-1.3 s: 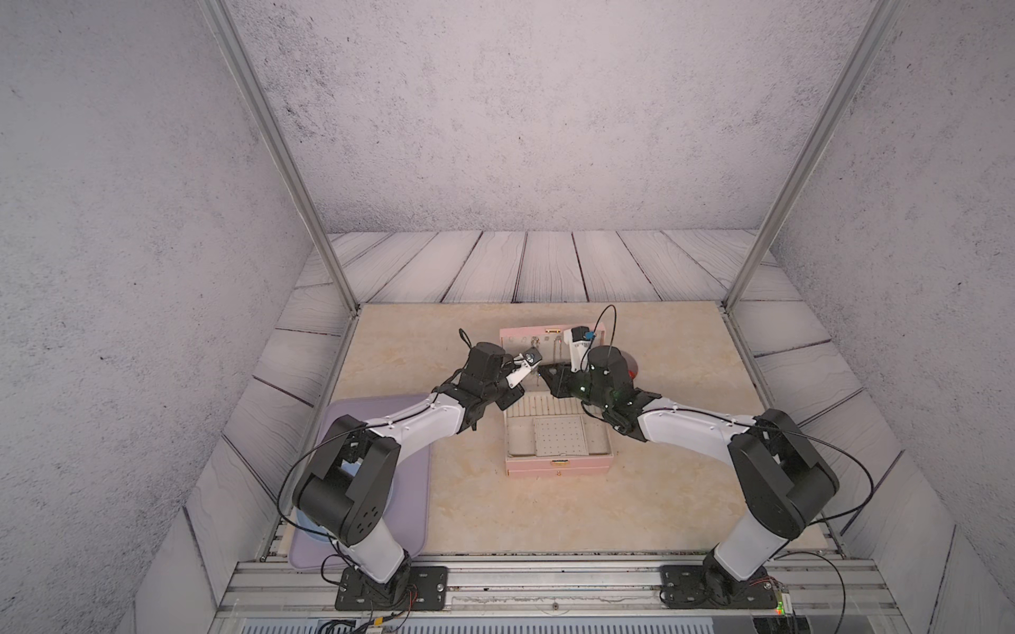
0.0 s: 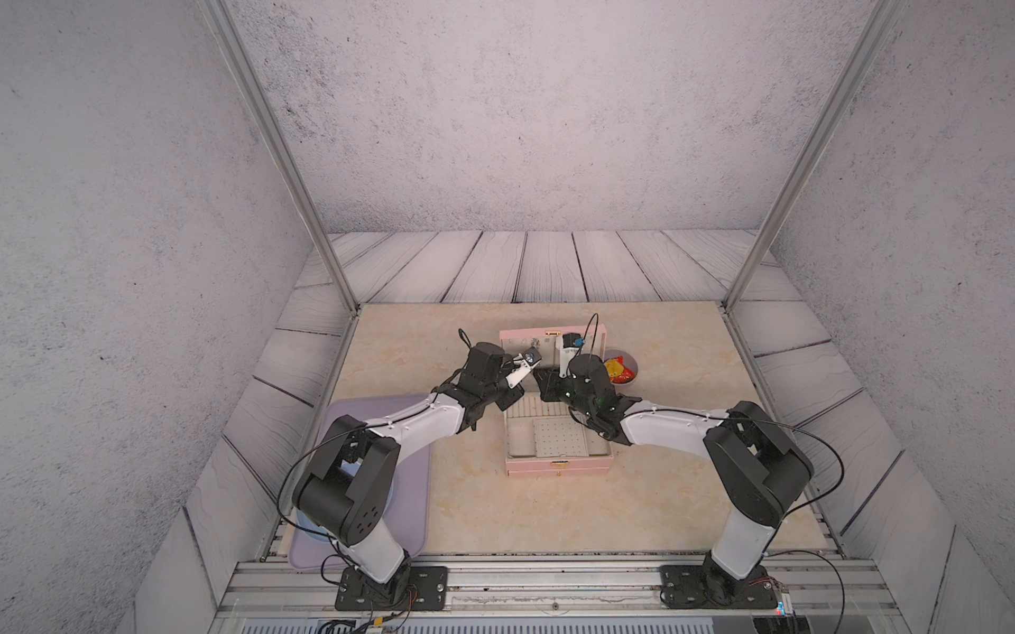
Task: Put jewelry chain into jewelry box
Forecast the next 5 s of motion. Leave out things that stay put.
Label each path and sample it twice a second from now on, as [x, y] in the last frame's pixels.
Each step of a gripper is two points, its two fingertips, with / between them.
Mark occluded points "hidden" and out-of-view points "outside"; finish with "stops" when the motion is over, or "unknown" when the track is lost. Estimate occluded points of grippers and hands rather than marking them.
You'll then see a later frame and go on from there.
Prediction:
robot's right gripper: [534, 371]/[540, 371] [535, 369]/[540, 369] [536, 368]/[536, 368] [540, 365]/[540, 365] [539, 348]/[540, 348] [541, 357]/[541, 357] [540, 361]/[540, 361] [541, 370]/[543, 369] [545, 371]/[554, 369] [533, 373]/[539, 372] [528, 368]/[532, 368]

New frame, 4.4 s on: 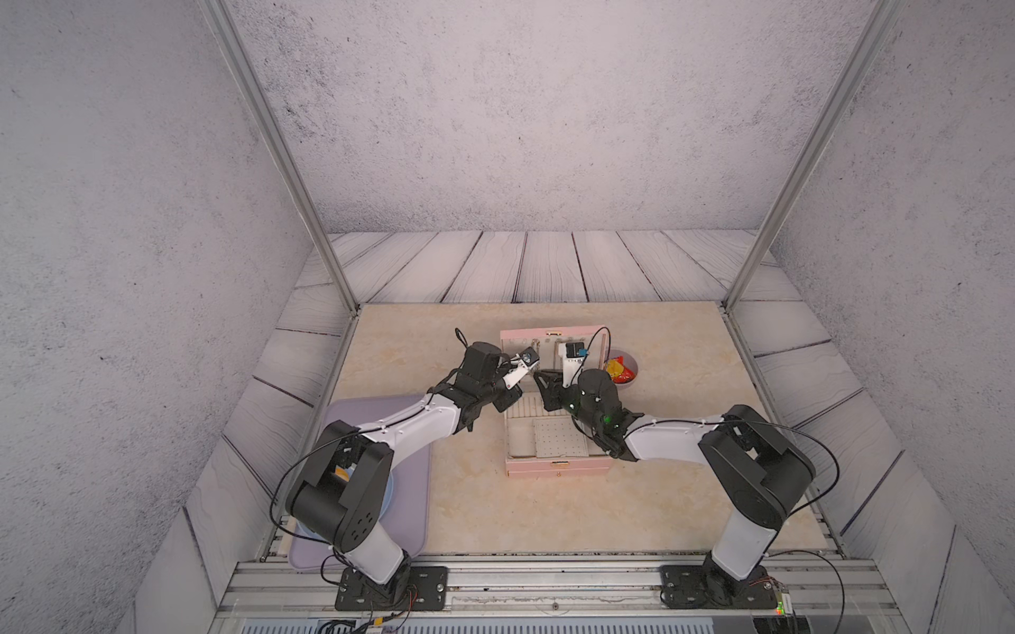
robot's left gripper: [519, 377]/[519, 378] [519, 377]/[519, 378] [519, 377]/[519, 378] [518, 376]/[518, 377] [517, 374]/[518, 374] [518, 373]/[518, 374] [518, 373]/[518, 374] [517, 372]/[520, 375] [513, 361]/[528, 376] [415, 372]/[457, 378] [386, 406]/[426, 400]
robot's right gripper: [534, 374]/[541, 373] [528, 369]/[533, 368] [529, 368]/[529, 368] [534, 372]/[534, 372] [535, 376]/[535, 376] [534, 378]/[534, 378] [532, 379]/[532, 379] [529, 382]/[537, 380] [566, 384]/[589, 377] [680, 369]/[728, 376] [684, 407]/[726, 416]

